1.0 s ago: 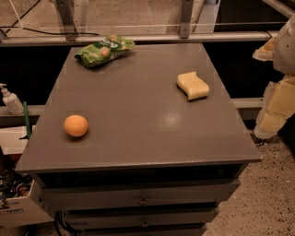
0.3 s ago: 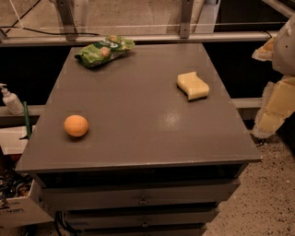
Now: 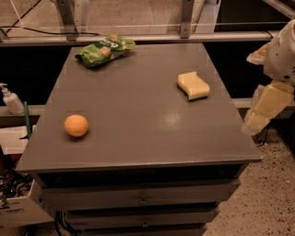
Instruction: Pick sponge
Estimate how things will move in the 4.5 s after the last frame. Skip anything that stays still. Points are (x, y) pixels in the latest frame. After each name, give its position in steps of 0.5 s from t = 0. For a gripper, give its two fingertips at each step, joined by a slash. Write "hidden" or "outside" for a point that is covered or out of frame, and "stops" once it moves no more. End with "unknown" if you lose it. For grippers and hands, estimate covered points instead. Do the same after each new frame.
yellow sponge: (193, 86) (193, 86) (193, 86) (193, 86) (193, 86) (193, 85) (191, 83) (187, 78) (179, 68) (174, 61)
robot gripper: (248, 132)/(248, 59) (225, 118)/(235, 58) (207, 106)/(224, 55) (200, 105)/(217, 61) (194, 104)/(210, 66) (190, 101)/(201, 75) (189, 94)/(195, 79) (186, 88)/(191, 74) (180, 77)/(184, 64) (177, 71)/(182, 57)

